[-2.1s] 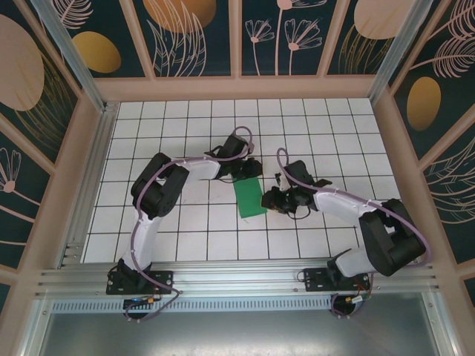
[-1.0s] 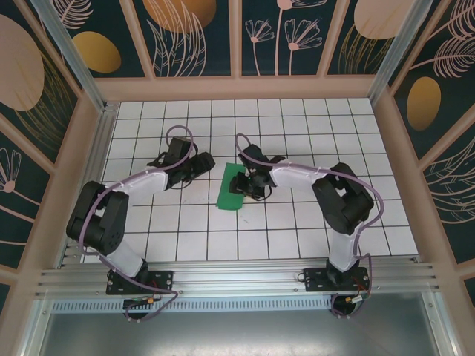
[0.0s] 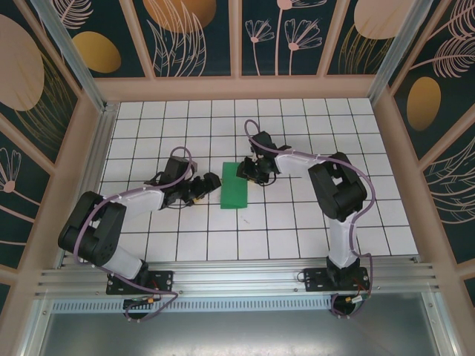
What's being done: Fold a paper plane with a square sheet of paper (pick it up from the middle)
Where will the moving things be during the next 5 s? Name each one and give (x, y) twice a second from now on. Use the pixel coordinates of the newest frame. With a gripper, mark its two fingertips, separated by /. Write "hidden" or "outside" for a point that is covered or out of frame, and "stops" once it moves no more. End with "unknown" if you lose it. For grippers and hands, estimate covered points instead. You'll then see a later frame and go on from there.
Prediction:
robot's left gripper: (204, 195)/(219, 185) (221, 202)/(229, 195) (225, 199)/(226, 199) (223, 197)/(224, 197) (223, 198)/(225, 196) (231, 191)/(235, 187) (235, 188)/(240, 182) stops
robot's right gripper: (240, 176)/(248, 179) (240, 174)/(248, 178) (239, 174)/(247, 177) (242, 185)/(246, 186) (242, 191)/(244, 192) (242, 191)/(244, 192) (242, 189)/(245, 191) (247, 183)/(250, 185) (242, 181)/(248, 184) stops

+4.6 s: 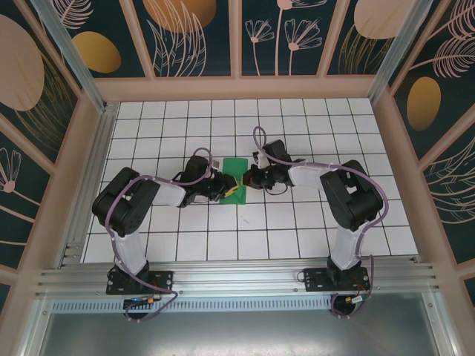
robot's left gripper: (236, 188)/(238, 185) (232, 191)/(237, 186) (230, 193)/(233, 190) (230, 193)/(231, 192) (230, 192)/(231, 192) (230, 192)/(231, 192) (230, 192)/(231, 192) (234, 179)/(236, 177) (236, 175)/(237, 174) (232, 182)/(233, 181) (231, 183)/(232, 182)

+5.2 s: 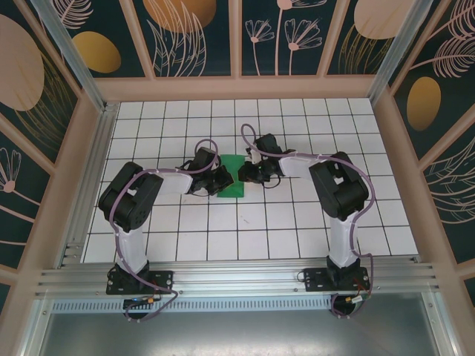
robot's left gripper: (231, 183)/(232, 182) (231, 182)/(231, 182) (231, 182)/(232, 182) (231, 182)/(232, 182) (231, 182)/(232, 182) (231, 182)/(232, 182) (231, 182)/(232, 182) (234, 185)/(235, 184) (234, 189)/(235, 189) (228, 182)/(229, 182) (222, 176)/(222, 176)
robot's right gripper: (240, 178)/(244, 179) (239, 180)/(240, 180) (238, 191)/(239, 191) (239, 196)/(240, 196) (246, 200)/(247, 200) (238, 186)/(240, 186) (241, 196)/(242, 196) stops

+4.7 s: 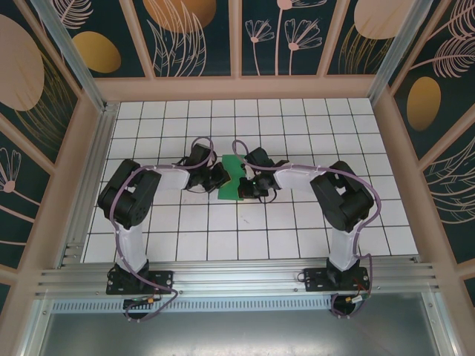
robot's left gripper: (228, 180)/(228, 180) (215, 172)/(216, 171) (225, 169)/(227, 167) (229, 181)/(230, 180) (230, 181)/(230, 181) (229, 181)/(230, 181) (230, 181)/(230, 180) (224, 166)/(234, 160) (224, 182)/(234, 175) (228, 181)/(235, 176) (232, 178)/(236, 175)
robot's right gripper: (242, 197)/(242, 197) (242, 197)/(242, 197) (241, 197)/(242, 197) (241, 196)/(242, 196) (233, 184)/(233, 184) (237, 192)/(237, 192) (249, 203)/(249, 203) (244, 172)/(252, 174) (245, 176)/(249, 177) stops

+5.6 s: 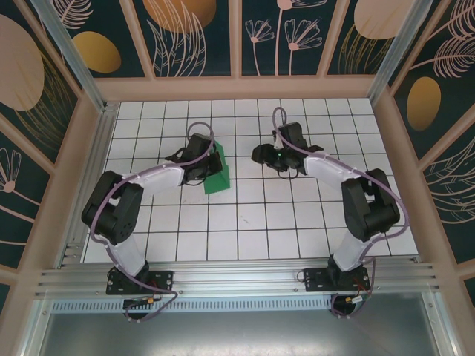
green paper sheet: (216, 168) (207, 169) (208, 170) (226, 173) (229, 174) (229, 174) (231, 175) (241, 183) (242, 179) (239, 175) (241, 175)
robot's left gripper: (218, 166)/(219, 165) (200, 162)/(201, 162) (224, 176)/(225, 177) (241, 170)/(253, 173) (203, 162)/(221, 156) (189, 177)/(209, 166) (194, 175)/(213, 164) (229, 176)/(237, 171) (236, 177)/(241, 174) (234, 182)/(239, 179) (231, 171)/(236, 168)
robot's right gripper: (254, 158)/(265, 162) (275, 155)/(290, 164) (281, 154)/(295, 164) (287, 151)/(301, 162) (250, 174)/(265, 182) (237, 188)/(246, 193) (240, 192)/(241, 192) (257, 202)/(258, 203) (254, 194)/(254, 194) (249, 189)/(250, 189) (251, 188)/(251, 188)

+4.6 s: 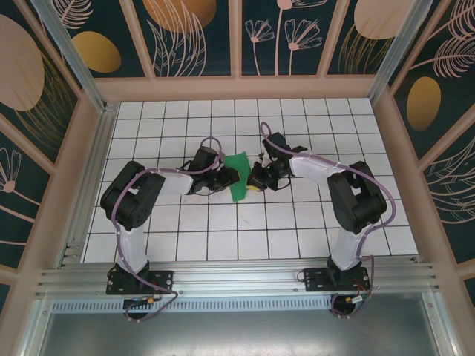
robot's left gripper: (234, 182)/(239, 179) (229, 165)/(234, 162) (231, 168)/(235, 166) stops
robot's right gripper: (248, 187)/(248, 187) (253, 191)/(253, 191) (254, 194)/(255, 194) (250, 183)/(250, 184) (244, 180)/(244, 180) (240, 176)/(241, 176) (242, 178)/(242, 178) stops

